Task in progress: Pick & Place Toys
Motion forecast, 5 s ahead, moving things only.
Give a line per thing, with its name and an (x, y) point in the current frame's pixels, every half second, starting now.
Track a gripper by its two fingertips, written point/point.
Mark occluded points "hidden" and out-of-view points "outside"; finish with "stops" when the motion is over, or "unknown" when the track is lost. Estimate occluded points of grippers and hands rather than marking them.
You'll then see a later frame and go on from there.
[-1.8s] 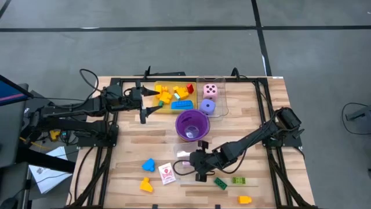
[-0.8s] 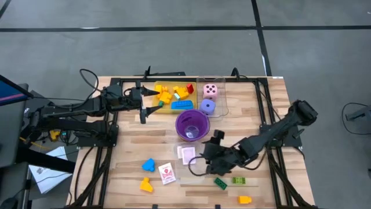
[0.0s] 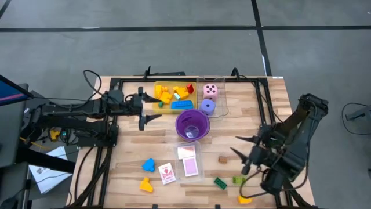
robot's left gripper: (162, 101)/(163, 115) (163, 116)/(163, 131) (163, 134)/(162, 148) (154, 150)/(156, 164) (153, 158)/(155, 172) (151, 156)/(155, 170) (143, 162)/(149, 173) (145, 159)/(150, 171) (147, 160)/(151, 167) stops
robot's right gripper: (230, 146)/(235, 136) (238, 136)/(243, 126) stops

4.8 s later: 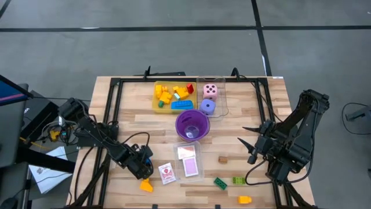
blue toy block: (147, 162) (156, 154) (166, 147) (172, 142) (172, 142) (172, 139) (172, 137) (172, 136) (172, 135) (172, 135) (166, 134)
robot's left gripper: (148, 160)/(150, 165) (154, 153)/(155, 155) (158, 137)/(158, 137) (162, 142)/(165, 148) (164, 141)/(170, 153) (167, 132)/(173, 142) (167, 131)/(173, 139) (168, 130)/(173, 138) (170, 131)/(176, 139) (171, 131)/(175, 136) (167, 134)/(169, 138)

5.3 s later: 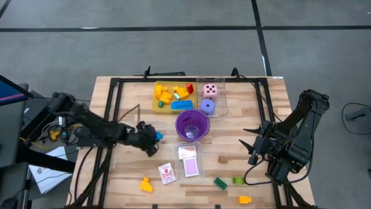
blue toy block: (158, 136) (154, 133) (151, 114) (155, 83) (161, 81) (165, 96) (166, 102) (166, 102) (166, 102) (163, 104) (163, 105)
robot's left gripper: (157, 135)/(159, 140) (152, 137)/(153, 141) (155, 116)/(157, 120) (155, 75)/(158, 79) (167, 81)/(169, 85) (168, 99)/(168, 103) (167, 103)/(167, 107) (166, 102)/(167, 106) stops

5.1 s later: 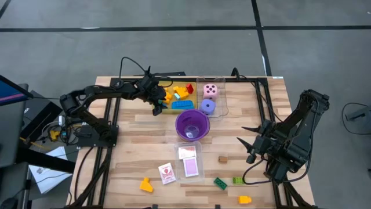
robot's left gripper: (166, 100)/(167, 108) (168, 98)/(169, 106) (160, 91)/(161, 102) (155, 99)/(154, 111) (155, 96)/(155, 108) (170, 97)/(169, 111) stops
robot's right gripper: (237, 137)/(241, 127) (237, 137)/(241, 128) (237, 137)/(241, 128) (237, 138)/(241, 128) (237, 139)/(241, 129) (231, 131)/(236, 122) (221, 158)/(222, 148) (219, 163)/(220, 154) (221, 162)/(223, 153) stops

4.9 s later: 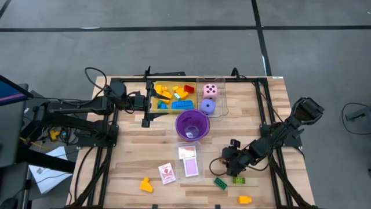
small brown block: (223, 160) (222, 159) (220, 147) (216, 125) (206, 129) (198, 135) (198, 142) (191, 146) (189, 149) stops
robot's left gripper: (171, 100)/(170, 113) (171, 101)/(170, 114) (171, 105)/(169, 117) (171, 125)/(167, 137) (179, 125)/(178, 138) (193, 129)/(192, 142) (192, 140)/(191, 150) (191, 145)/(189, 153) (191, 146)/(189, 154) (190, 149)/(189, 153) (190, 149)/(189, 153)
robot's right gripper: (222, 163)/(223, 156) (221, 161)/(222, 156) (219, 150)/(219, 144) (214, 129)/(215, 123) (201, 135)/(202, 128) (197, 139)/(197, 133) (197, 145)/(196, 139) (190, 150)/(188, 144) (187, 153)/(185, 147) stops

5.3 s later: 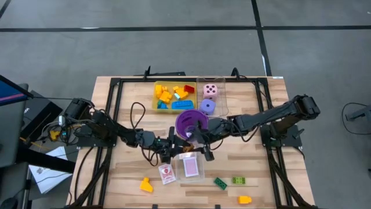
small brown block: (188, 149) (179, 140) (170, 124) (165, 104) (165, 89) (167, 90) (168, 90) stops
robot's left gripper: (190, 147)/(189, 152) (185, 136)/(184, 140) (171, 127)/(171, 132) (169, 98)/(171, 103) (169, 87)/(171, 91) (169, 88)/(171, 92) (170, 87)/(172, 91) (168, 85)/(173, 91) (169, 83)/(174, 89) (159, 85)/(163, 95) (158, 121)/(154, 136)
robot's right gripper: (187, 150)/(185, 141) (201, 141)/(201, 130) (214, 133)/(217, 122) (218, 129)/(221, 119) stops

